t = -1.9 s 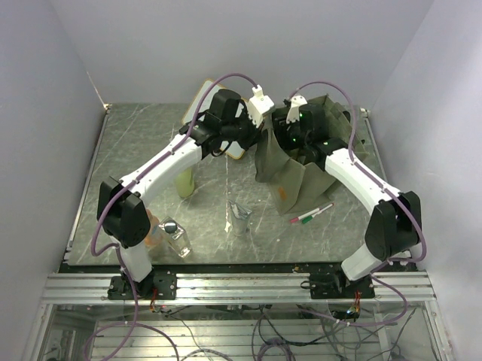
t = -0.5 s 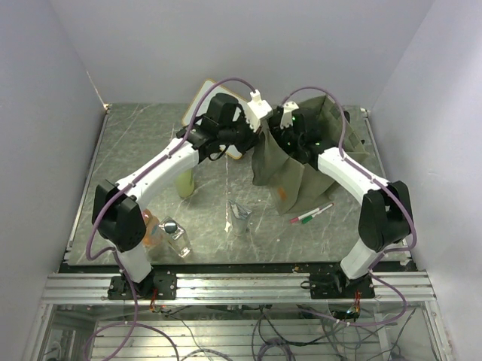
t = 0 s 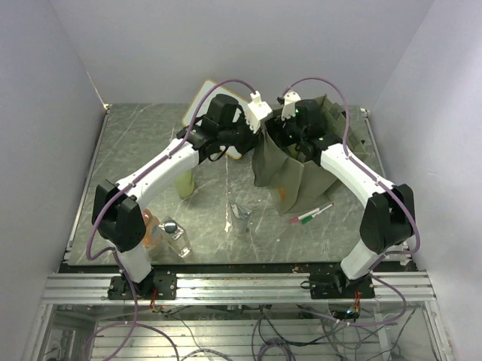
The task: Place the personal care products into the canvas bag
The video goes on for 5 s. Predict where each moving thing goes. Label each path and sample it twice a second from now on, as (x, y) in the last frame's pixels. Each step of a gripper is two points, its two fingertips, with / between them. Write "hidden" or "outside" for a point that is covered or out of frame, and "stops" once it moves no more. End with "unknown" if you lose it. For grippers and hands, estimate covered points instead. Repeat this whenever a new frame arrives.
clear square bottle with dark cap: (176, 238) (176, 238) (176, 238) (176, 238) (176, 238) (176, 238) (178, 238) (186, 222) (206, 195) (220, 185) (222, 186)
left gripper: (258, 140)/(261, 137) (256, 141)/(260, 138) (244, 153)/(257, 138) (194, 173)/(217, 162) (162, 219)/(183, 213) (157, 237)/(177, 231) (163, 238)/(181, 233) (176, 221)/(193, 213) (198, 194)/(212, 183) (213, 183)/(227, 171) (215, 185)/(231, 173)
right gripper: (282, 145)/(273, 127) (285, 137)/(277, 112) (290, 134)/(285, 106) (294, 148)/(285, 130) (301, 160)/(283, 145) (300, 163)/(282, 149) (298, 165)/(280, 153) (296, 166)/(278, 154) (295, 166)/(277, 155) stops

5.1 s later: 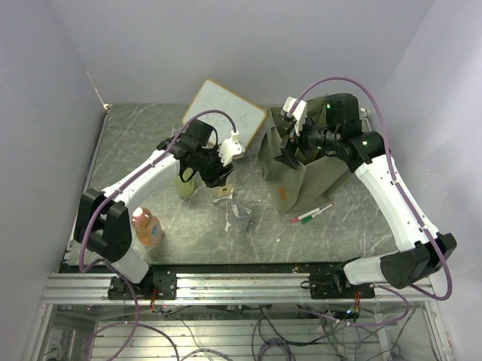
clear square bottle with dark cap: (221, 186) (221, 186) (221, 186) (221, 186) (221, 186) (221, 186) (221, 186) (232, 157) (251, 127) (296, 115) (322, 131)
left gripper: (215, 185)/(231, 173) (215, 190)/(234, 174) (192, 163)/(205, 137) (170, 145)/(177, 112) (154, 146)/(159, 112) (148, 148)/(155, 114) (150, 149)/(157, 115) (163, 149)/(170, 116) (179, 152)/(187, 120) (205, 162)/(217, 134) (229, 177)/(246, 154)
right gripper: (294, 168)/(275, 156) (294, 168)/(274, 157) (275, 165)/(253, 155) (257, 168)/(235, 163) (242, 180)/(222, 182) (233, 186)/(215, 188) (231, 183)/(218, 185) (244, 160)/(236, 155) (266, 137)/(262, 127) (308, 125)/(303, 114) (331, 134)/(324, 121)

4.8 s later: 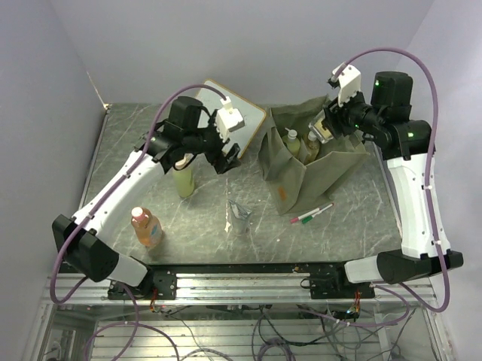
clear square bottle with dark cap: (324, 126) (319, 141) (314, 147) (309, 151) (306, 153) (306, 154) (305, 155) (305, 155) (307, 155) stops
left gripper: (222, 172)/(238, 147) (245, 188)/(263, 171) (260, 185)/(273, 171) (268, 176)/(273, 172) (268, 175)/(273, 172) stops
right gripper: (334, 132)/(326, 118) (326, 141)/(319, 127) (319, 146)/(311, 134) (311, 149)/(303, 138) (308, 151)/(300, 141) (307, 152)/(299, 142) (307, 153)/(297, 144) (307, 153)/(297, 144) (310, 151)/(301, 142) (315, 151)/(306, 143) (316, 153)/(305, 145)

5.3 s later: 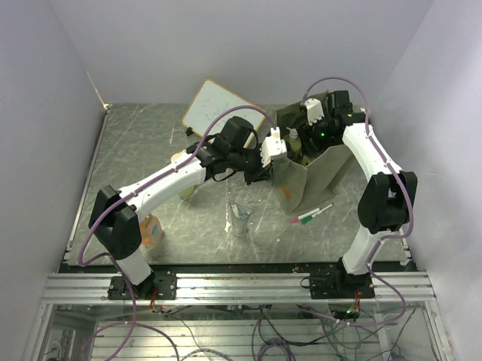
orange bottle with pink cap: (147, 228) (147, 228) (147, 228) (147, 228) (147, 228) (147, 228) (147, 228) (147, 228) (158, 221) (190, 203) (220, 185)
left gripper: (266, 178)/(270, 174) (266, 178)/(271, 174) (264, 180)/(271, 175) (235, 174)/(251, 164) (204, 174)/(228, 158) (165, 202)/(190, 180) (139, 224)/(162, 198) (139, 222)/(155, 205) (150, 212)/(162, 201) (183, 192)/(196, 182) (216, 173)/(228, 164)
right gripper: (316, 153)/(303, 141) (319, 149)/(305, 128) (322, 135)/(312, 111) (324, 137)/(313, 116) (324, 139)/(313, 122) (324, 143)/(312, 126) (322, 147)/(310, 131) (321, 150)/(306, 135) (319, 152)/(303, 138) (316, 154)/(299, 140) (312, 156)/(294, 143)

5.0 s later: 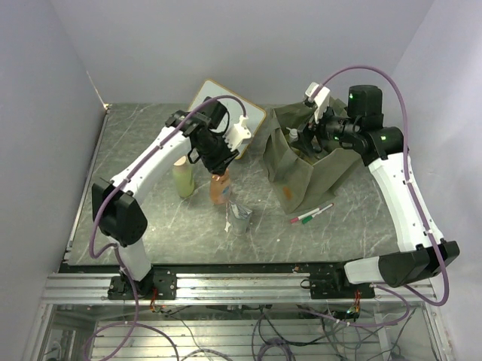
left gripper: (215, 173)/(227, 164) (219, 171)/(234, 158) (208, 165)/(226, 140) (173, 149)/(183, 115) (159, 146)/(166, 111) stops
right gripper: (313, 156)/(294, 143) (308, 161)/(289, 149) (291, 166)/(270, 156) (252, 170)/(232, 155) (230, 173)/(211, 153) (226, 173)/(210, 156) (226, 172)/(212, 159) stops

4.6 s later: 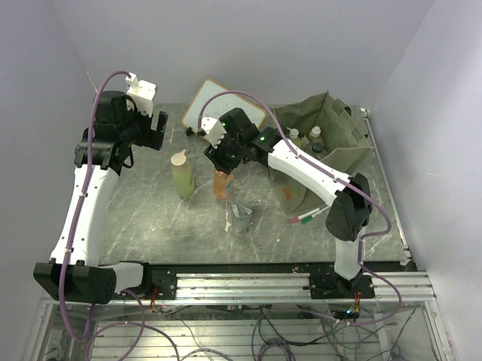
orange bottle with pink cap: (224, 181) (224, 181) (227, 179) (233, 171) (234, 160) (241, 143) (265, 125) (304, 116) (323, 119) (323, 129) (318, 139)
left gripper: (157, 149)/(165, 113) (157, 149)/(165, 113) (157, 149)/(165, 114) (158, 151)/(166, 116) (160, 153)/(169, 118) (163, 156)/(172, 121) (167, 158)/(176, 124) (188, 157)/(200, 127) (233, 157)/(251, 135) (271, 171)/(294, 158) (282, 179)/(309, 170)
right gripper: (227, 172)/(212, 159) (227, 172)/(213, 159) (231, 170)/(216, 157) (237, 163)/(222, 150) (239, 152)/(224, 140) (247, 139)/(232, 126) (272, 122)/(257, 108) (310, 110)/(296, 94) (331, 109)/(319, 93) (336, 111)/(325, 95) (333, 118)/(321, 102)

